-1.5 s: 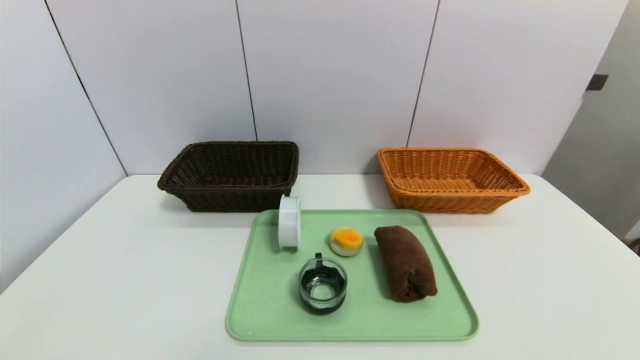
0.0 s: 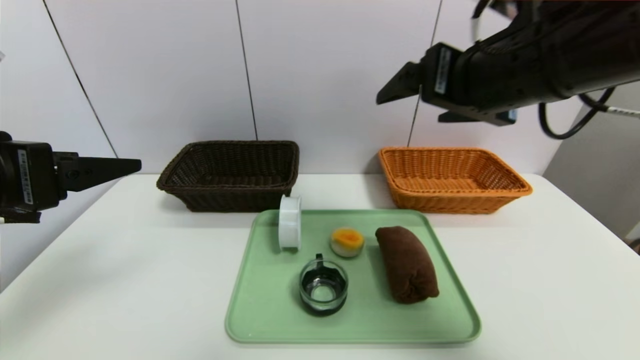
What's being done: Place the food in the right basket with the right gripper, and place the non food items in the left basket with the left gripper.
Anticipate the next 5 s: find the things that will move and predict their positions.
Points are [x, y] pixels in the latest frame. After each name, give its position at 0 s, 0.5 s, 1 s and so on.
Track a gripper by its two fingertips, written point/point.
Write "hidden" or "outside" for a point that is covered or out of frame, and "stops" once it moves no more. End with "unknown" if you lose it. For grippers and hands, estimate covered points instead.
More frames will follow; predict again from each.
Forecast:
small bun with yellow top: [346, 241] [346, 241] [346, 241] [346, 241] [346, 241] [346, 241] [345, 241] [343, 241] [339, 233] [349, 183] [394, 126]
robot's left gripper: [76, 157]/[135, 161] [87, 166]/[145, 171] [93, 180]/[150, 185] [120, 190]/[176, 197] [130, 195]/[185, 203] [129, 195]/[184, 203] [130, 195]/[184, 203] [130, 191]/[185, 198] [133, 191]/[187, 198] stops
robot's right gripper: [392, 95]/[451, 111] [335, 157]/[389, 184] [334, 193]/[379, 226] [330, 208]/[372, 239] [329, 214]/[370, 245] [327, 220]/[367, 249] [327, 223]/[367, 251] [338, 232]/[355, 244] [345, 235]/[346, 236] [341, 179]/[343, 180] [400, 113]/[401, 114]

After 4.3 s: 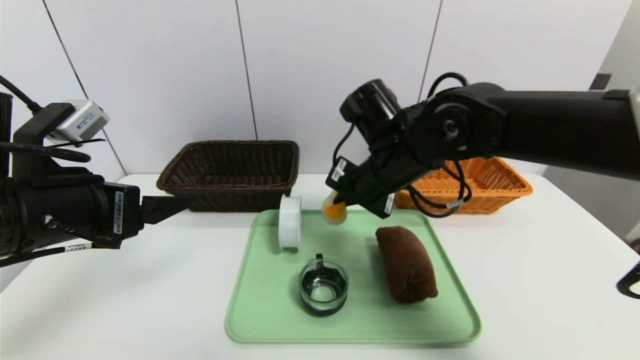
small bun with yellow top: [335, 210] [376, 128] [430, 132] [442, 151] [439, 160] [444, 162] [451, 163] [446, 170] [439, 179] [435, 183] [435, 183]
robot's left gripper: [134, 193]/[188, 200] [135, 194]/[189, 201] [140, 195]/[193, 202] [146, 199]/[198, 206] [157, 192]/[208, 198] [165, 177]/[216, 185] [164, 181]/[215, 189] [162, 181]/[213, 188] [162, 183]/[212, 190] [168, 188]/[218, 197] [188, 197]/[238, 205]
robot's right gripper: [339, 208]/[341, 209] [376, 122]/[377, 123] [438, 121]/[440, 122] [449, 145]/[450, 146] [443, 158]/[444, 158] [441, 158]/[446, 161] [433, 150]/[457, 161] [430, 146]/[462, 160] [429, 147]/[465, 162] [427, 147]/[464, 164] [426, 140]/[468, 152]

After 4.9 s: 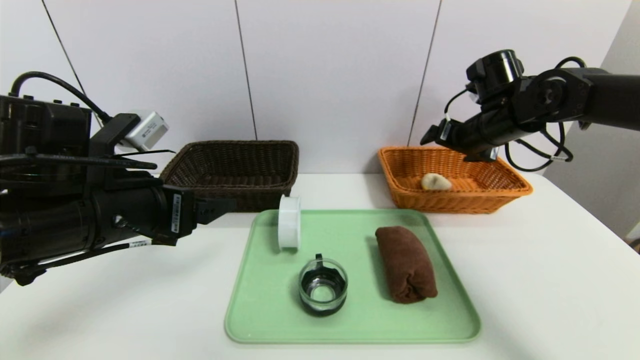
robot's left gripper: [180, 192]/[230, 201] [204, 201]/[257, 207] [251, 204]/[304, 213] [266, 210]/[317, 221] [273, 210]/[321, 221] [269, 211]/[316, 222] [270, 211]/[316, 222] [271, 209]/[315, 219] [280, 211]/[305, 217] [284, 213]/[299, 217] [287, 209]/[302, 213]
robot's right gripper: [425, 145]/[465, 160] [431, 127]/[481, 131] [454, 146]/[512, 145] [484, 153]/[550, 150] [508, 164]/[578, 162] [515, 166]/[586, 164] [515, 170]/[587, 167] [514, 172]/[585, 169] [513, 172]/[584, 170] [512, 175]/[583, 172] [511, 179]/[582, 176]

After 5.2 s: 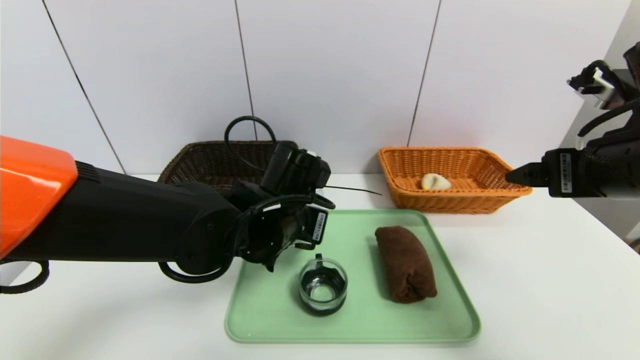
white round container: hidden [321, 182] [286, 145] [251, 140] [228, 143] [213, 152] [209, 161] [211, 164] [216, 168] stops
robot's left gripper: [297, 210]/[312, 214] [316, 187]/[334, 191] [273, 141]/[290, 143] [240, 137]/[256, 139] [223, 145]/[236, 146] [203, 154]/[216, 154] [203, 161]/[216, 161] [201, 163]/[218, 163] [195, 161]/[225, 162] [178, 127]/[217, 129] [178, 112]/[225, 114]
robot's right gripper: [511, 180]/[582, 177] [510, 181]/[581, 178] [491, 177]/[551, 175] [470, 157]/[518, 160] [472, 169]/[520, 172] [480, 168]/[528, 171] [480, 168]/[528, 172] stops

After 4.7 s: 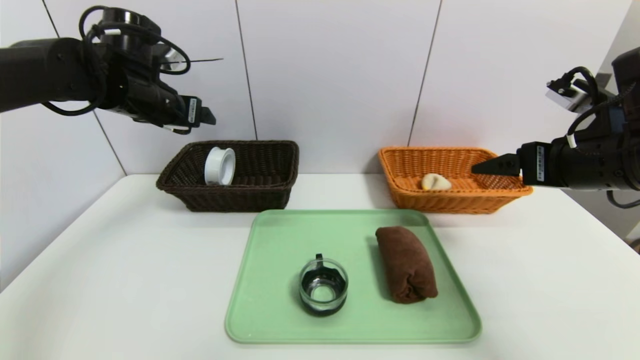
robot's left gripper: [172, 118]/[214, 121] [183, 115]/[232, 117] [230, 132]/[284, 141] [280, 145]/[339, 154] [269, 193]/[330, 206] [238, 208]/[292, 233] [188, 199]/[244, 221] [152, 205]/[212, 223] [144, 205]/[205, 222] stops
robot's right gripper: [478, 172]/[526, 176] [479, 172]/[527, 176] [481, 170]/[530, 174] [484, 173]/[533, 177] [474, 189]/[525, 193] [440, 209]/[497, 216] [408, 226]/[462, 228] [388, 242]/[439, 240] [380, 259]/[430, 254] [378, 266]/[428, 260] [389, 267]/[416, 263]

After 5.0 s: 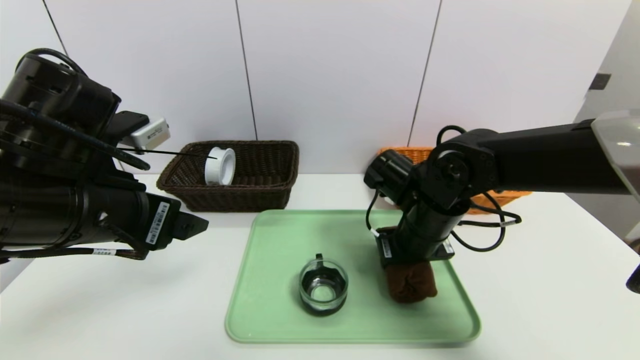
rolled brown towel: [406, 263] [392, 233] [378, 202] [327, 128] [293, 111] [276, 124] [271, 144] [270, 156] [268, 160] [261, 173] [261, 175]
robot's left gripper: [143, 206]/[203, 222] [143, 207]/[203, 223] [142, 210]/[202, 226] [140, 217]/[200, 233] [138, 222]/[198, 238] [146, 223]/[204, 240] [152, 221]/[209, 238] [154, 220]/[211, 237] [154, 220]/[211, 237] [155, 220]/[211, 238] [165, 197]/[221, 213]
robot's right gripper: [389, 267]/[416, 263] [392, 261]/[406, 259] [364, 203]/[378, 203] [313, 117]/[326, 120] [282, 106]/[295, 108] [264, 125]/[276, 125] [258, 137]/[276, 136] [250, 142]/[283, 140] [248, 144]/[286, 140] [248, 146]/[287, 141] [257, 129]/[298, 127]

